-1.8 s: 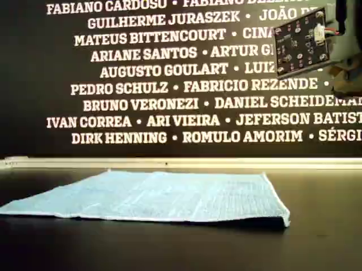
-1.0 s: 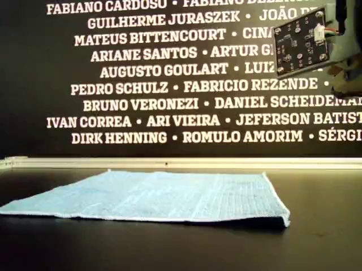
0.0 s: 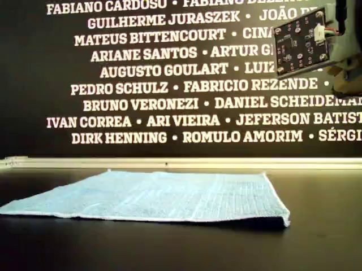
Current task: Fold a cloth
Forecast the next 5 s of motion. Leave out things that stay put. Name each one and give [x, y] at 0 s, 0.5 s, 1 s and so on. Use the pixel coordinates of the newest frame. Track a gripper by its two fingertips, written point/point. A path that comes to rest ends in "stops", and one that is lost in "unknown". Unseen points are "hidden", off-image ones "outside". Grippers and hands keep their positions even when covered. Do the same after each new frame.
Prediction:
left gripper: outside outside outside outside outside outside outside [16, 209]/[35, 191] [26, 207]/[39, 194] [27, 207]/[32, 199] outside
right gripper: [335, 97]/[331, 92] [335, 97]/[331, 92] [314, 158]/[310, 154] [296, 221]/[285, 203] [286, 242]/[271, 214] [278, 237]/[265, 212] [271, 228]/[257, 207] [266, 220]/[250, 201] [263, 219]/[252, 202] [264, 214]/[259, 203] [268, 203]/[263, 194]

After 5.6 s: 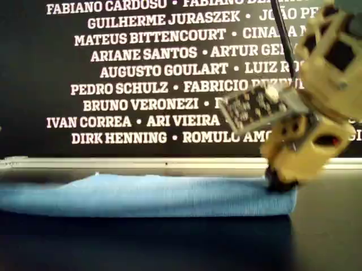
light blue cloth: [153, 197] [158, 186] [162, 178] [164, 176] [165, 177] [165, 178] [164, 180] [164, 183] stops
left gripper: outside outside [75, 164]/[78, 161] [91, 158]/[94, 155] [94, 161]/[97, 158] [96, 164]/[99, 160] [97, 162]/[105, 143] [82, 132]/[91, 113] [35, 34]/[48, 12] outside outside
right gripper: [271, 190]/[268, 183] [259, 166]/[256, 161] [247, 151]/[244, 147] [242, 150]/[239, 147] [245, 153]/[242, 149] [249, 156]/[245, 152] [252, 153]/[242, 137] [257, 133]/[247, 117] outside outside outside

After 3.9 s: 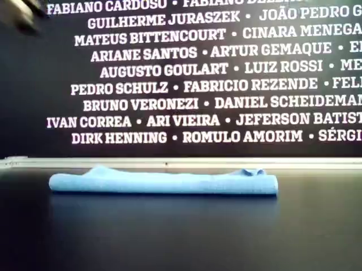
left gripper: [35, 34]/[48, 12] outside outside outside [0, 195]/[21, 170] [21, 195]/[40, 166] [40, 196]/[56, 163] [56, 194]/[68, 162] [66, 192]/[76, 162] [67, 192]/[71, 178] [57, 188]/[60, 180]
right gripper: outside outside outside [298, 122]/[293, 113] [277, 180]/[271, 152] [272, 187]/[265, 162] [269, 194]/[260, 170] [264, 196]/[254, 172] [261, 195]/[252, 172] [261, 195]/[256, 182] [265, 188]/[261, 179]

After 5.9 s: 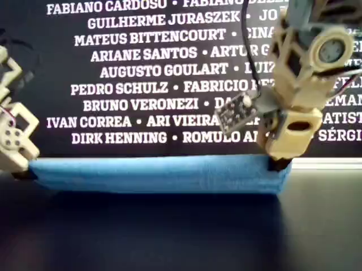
light blue cloth: [161, 176] [154, 187] [153, 192] [151, 198] stops
left gripper: [33, 178]/[37, 172] [15, 195]/[16, 187] [14, 199]/[15, 191] [3, 200]/[15, 185] outside outside outside outside outside outside outside
right gripper: [274, 170]/[271, 164] [282, 187]/[279, 181] [284, 195]/[281, 188] [289, 193]/[279, 175] [306, 162]/[294, 140] [322, 145]/[309, 123] [337, 153]/[324, 130] [332, 167]/[318, 143] [304, 193]/[290, 165] [287, 215]/[272, 188] [290, 218]/[279, 198]

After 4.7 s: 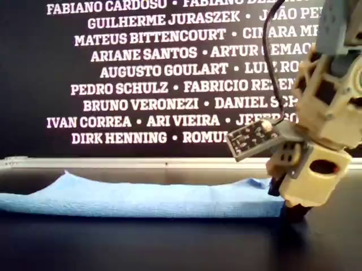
light blue cloth: [152, 199] [151, 199] [153, 195] [156, 190] [143, 190] [123, 189] [99, 191] [83, 195] [79, 198] stops
right gripper: [286, 220]/[270, 195] [293, 217]/[285, 199] [292, 197]/[287, 184] [288, 173]/[284, 164] [219, 126]/[215, 121] [138, 132]/[135, 126] [73, 146]/[70, 141] [32, 164]/[26, 147] [48, 160]/[37, 134] [177, 100]/[167, 82] [295, 53]/[288, 45]

